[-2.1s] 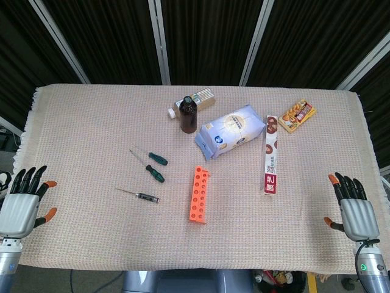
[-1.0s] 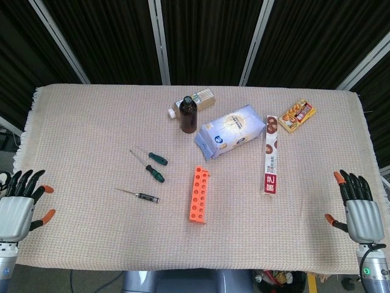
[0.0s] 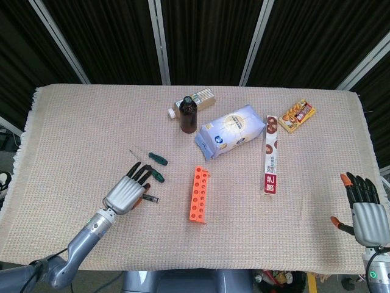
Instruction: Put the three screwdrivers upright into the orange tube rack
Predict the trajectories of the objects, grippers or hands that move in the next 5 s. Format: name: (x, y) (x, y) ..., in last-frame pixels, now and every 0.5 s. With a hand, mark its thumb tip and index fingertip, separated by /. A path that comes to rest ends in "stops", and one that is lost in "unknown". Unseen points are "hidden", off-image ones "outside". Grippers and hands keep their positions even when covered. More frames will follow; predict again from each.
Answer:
black screwdriver with silver cap: (143, 196) (143, 196) (143, 196) (143, 195) (143, 193) hidden (173, 196) (186, 197) (191, 197) (193, 198) (194, 201)
left robot hand: (141, 199)/(147, 190) (149, 202)/(155, 193) (151, 202)/(156, 194) (151, 200)/(155, 194) (152, 199)/(157, 192) (162, 196)/(166, 189) (171, 196)/(174, 187) (185, 198)/(188, 189) (191, 198)/(193, 189) (193, 200)/(196, 190) (193, 203)/(196, 194)
right robot hand: (331, 217)/(341, 175) (338, 219)/(349, 176) (342, 220)/(355, 178) (344, 221)/(358, 179) (344, 222)/(357, 179) (342, 222)/(355, 180) (342, 222)/(354, 180) (343, 222)/(356, 180) stops

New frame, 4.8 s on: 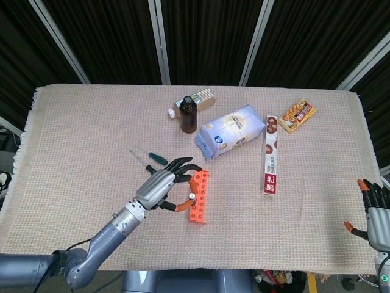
left robot hand: (192, 201)/(196, 193) (194, 206)/(196, 197) (194, 206)/(196, 197) (194, 207)/(197, 198) (194, 208)/(196, 199) (194, 209)/(196, 200) (193, 207)/(204, 185) (188, 201)/(200, 177) (160, 179)/(165, 168) (150, 173)/(155, 165) (153, 178)/(160, 170)

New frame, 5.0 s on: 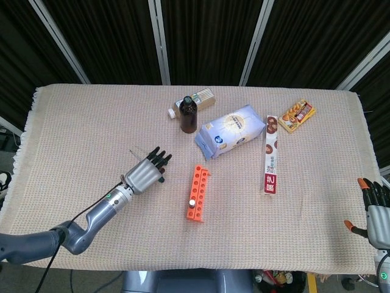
green screwdriver with contoured handle: (151, 170) (151, 170) (151, 170) (153, 170) (160, 171) (171, 171) (185, 186) (186, 186) (189, 185) (191, 183) (193, 183)
left robot hand: (153, 178)/(160, 170) (154, 179)/(161, 171) (155, 178)/(160, 172) (156, 177)/(162, 171) (163, 179)/(167, 170) (172, 177)/(174, 167) (185, 192)/(188, 181) (185, 192)/(188, 181) (189, 189)/(191, 179) (191, 186)/(194, 176) (193, 186)/(196, 176)
right robot hand: (345, 221)/(358, 179) (348, 222)/(361, 180) (349, 222)/(363, 180) (346, 221)/(359, 179) (334, 222)/(341, 180) (324, 224)/(326, 182) (322, 225)/(324, 182) (327, 226)/(330, 183) (331, 226)/(336, 184) stops

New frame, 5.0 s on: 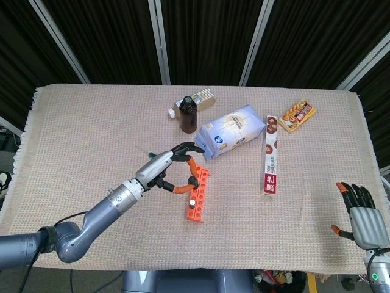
left robot hand: (193, 186)/(196, 176) (195, 187)/(197, 178) (193, 187)/(196, 177) (192, 186)/(194, 176) (191, 186)/(194, 177) (191, 188)/(193, 179) (190, 188)/(191, 179) (190, 189)/(191, 180) (190, 190)/(195, 178) (190, 190)/(198, 165) (177, 176)/(183, 158)

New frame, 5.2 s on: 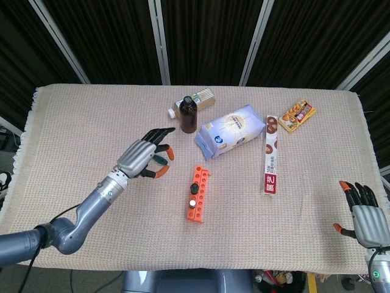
green screwdriver with thin shaft: (155, 157) (155, 157) (155, 157) hidden (155, 157) (155, 157) (155, 159) (154, 160) (153, 160) (154, 157) (163, 152)
left robot hand: (168, 167)/(172, 159) (149, 162)/(155, 151) (155, 163)/(161, 154) (158, 166)/(165, 154) (156, 164)/(168, 150) (157, 167)/(168, 151) (161, 165)/(168, 152) (158, 167)/(166, 152) (158, 167)/(165, 155) (160, 165)/(165, 155) (167, 159)/(171, 149)
right robot hand: (334, 224)/(340, 181) (333, 223)/(340, 180) (335, 224)/(341, 181) (337, 224)/(344, 181) (338, 224)/(345, 181) (340, 225)/(348, 181) (341, 225)/(350, 182) (342, 225)/(350, 182) (342, 225)/(351, 182) (342, 225)/(351, 182) (339, 225)/(347, 182)

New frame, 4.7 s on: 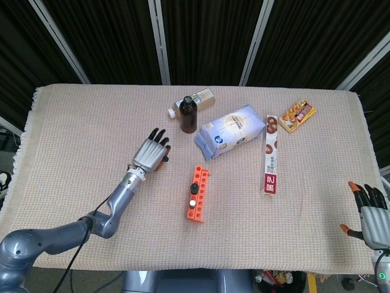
green screwdriver with thin shaft: (156, 155) (167, 151) (181, 151) (193, 155) (197, 157) (197, 159) (197, 163) (196, 170) (194, 172) (193, 176) (195, 176)
left robot hand: (163, 163)/(167, 153) (170, 156)/(174, 146) (182, 154)/(185, 144) (193, 156)/(195, 145) (196, 157)/(199, 147) (196, 159)/(199, 149) (197, 163)/(199, 154) (195, 172)/(198, 161) (192, 174)/(195, 165) (192, 178)/(196, 169) (194, 182)/(199, 164)

